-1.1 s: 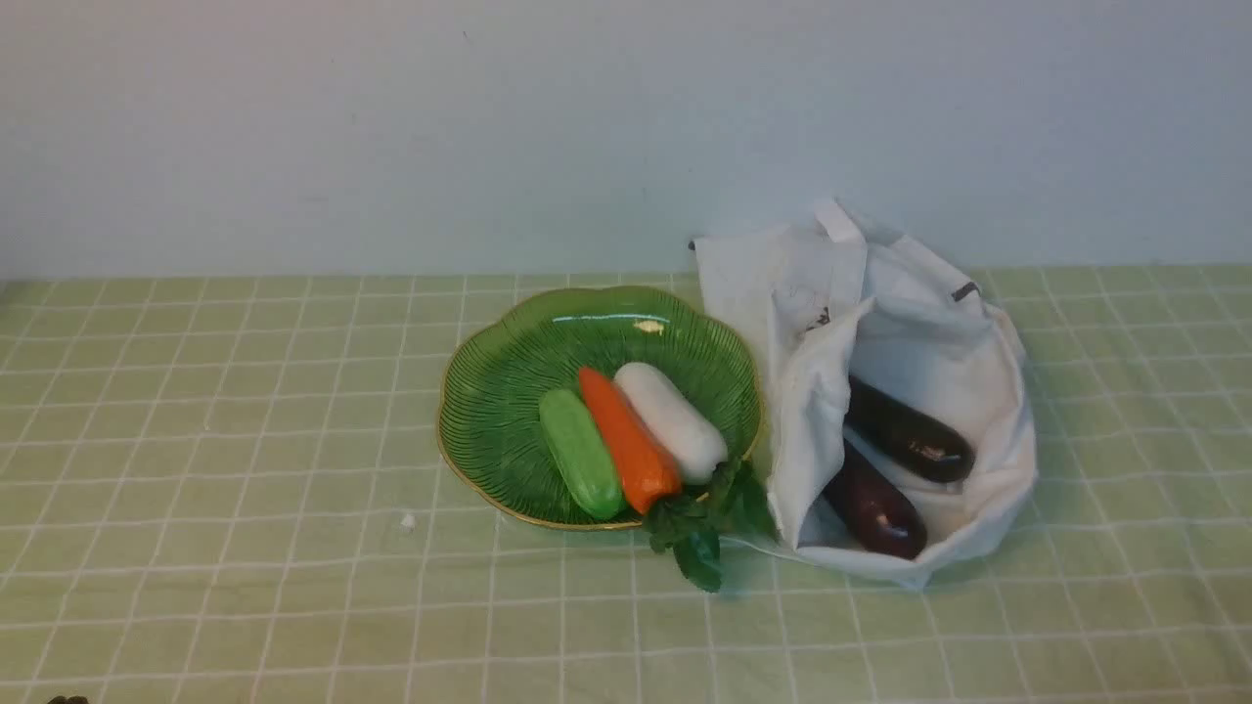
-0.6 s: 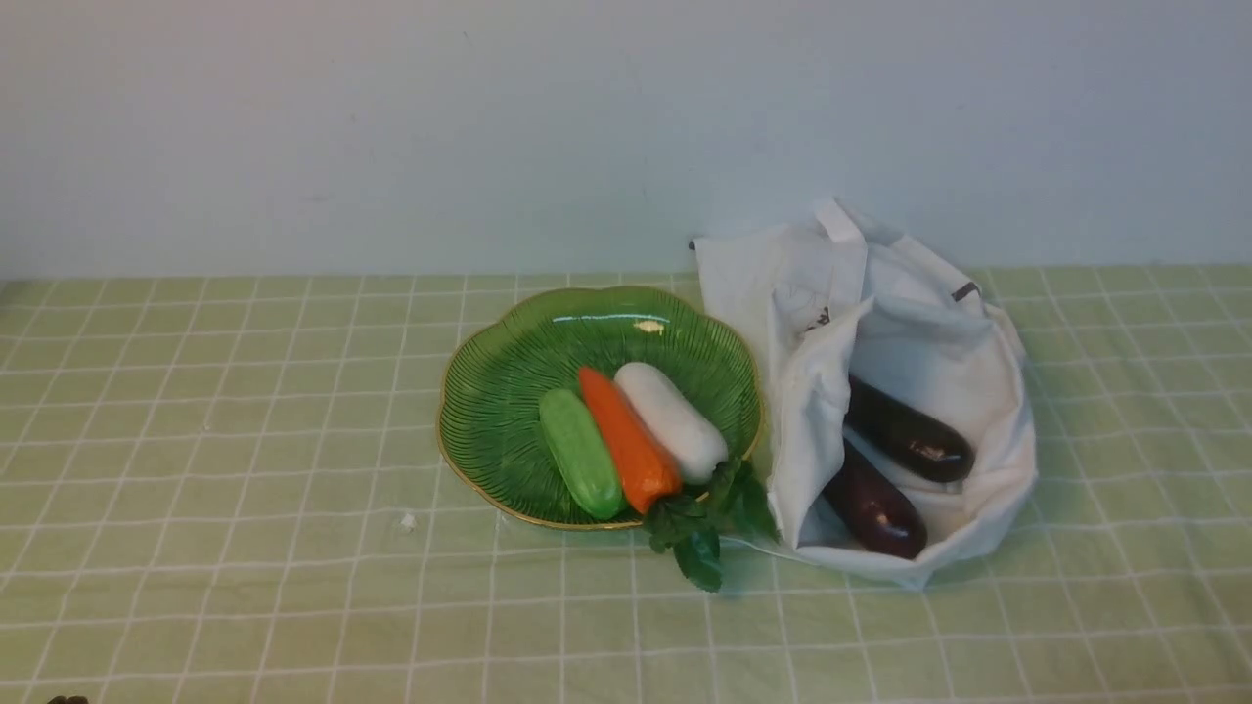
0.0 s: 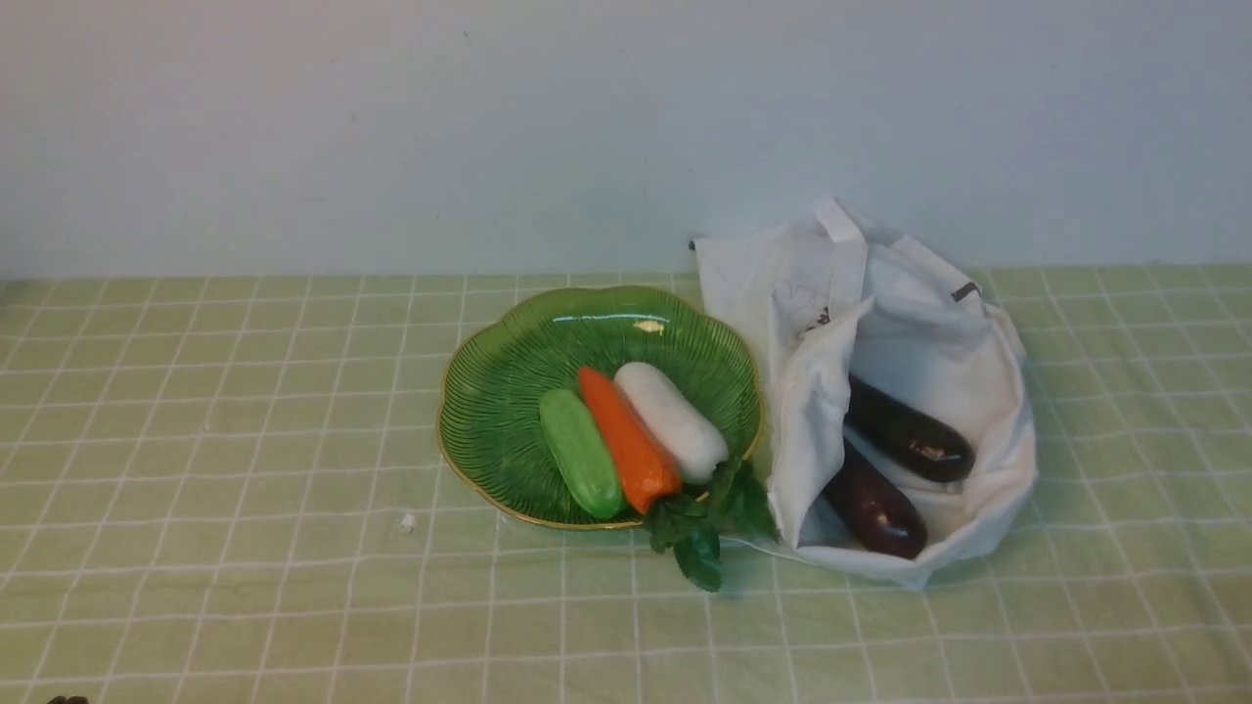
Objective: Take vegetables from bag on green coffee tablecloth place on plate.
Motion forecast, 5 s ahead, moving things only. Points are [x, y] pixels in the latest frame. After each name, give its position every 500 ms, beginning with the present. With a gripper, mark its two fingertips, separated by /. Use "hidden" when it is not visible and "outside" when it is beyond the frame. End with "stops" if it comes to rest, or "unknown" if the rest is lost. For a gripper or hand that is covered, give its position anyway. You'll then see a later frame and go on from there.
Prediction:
purple eggplant: [865, 493] [865, 493] [865, 493] [865, 493] [865, 493] [865, 493] [873, 490] [953, 486] [965, 456] [709, 404] [631, 411]
light green cucumber: [581, 454] [581, 454] [581, 454] [581, 454] [581, 454] [581, 454] [581, 454] [579, 454] [575, 454] [569, 453] [552, 450]
orange carrot with leaves: [642, 463] [642, 463] [642, 463] [642, 463] [642, 463] [642, 463] [642, 463] [644, 467] [650, 474] [642, 474] [616, 468]
robot's right gripper: outside outside outside outside [1199, 473]/[1204, 473] [888, 488]/[945, 478] [860, 523]/[917, 510] [910, 511]/[963, 490] [1034, 503]/[1108, 487] [666, 451]/[724, 430] [611, 456]/[691, 427]

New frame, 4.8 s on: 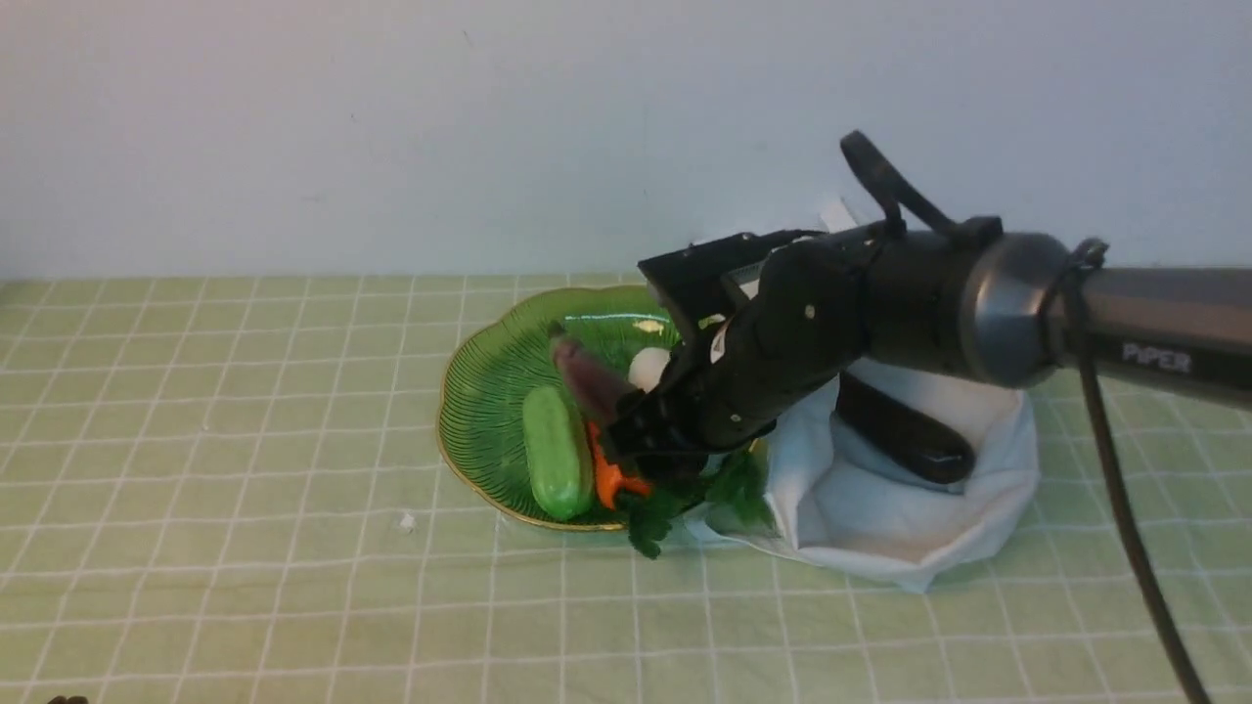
robot's right gripper: [626, 461]/[686, 436] [616, 391]/[702, 352] [765, 155]/[781, 146] [1232, 194]/[1232, 194] outside outside outside outside outside outside outside

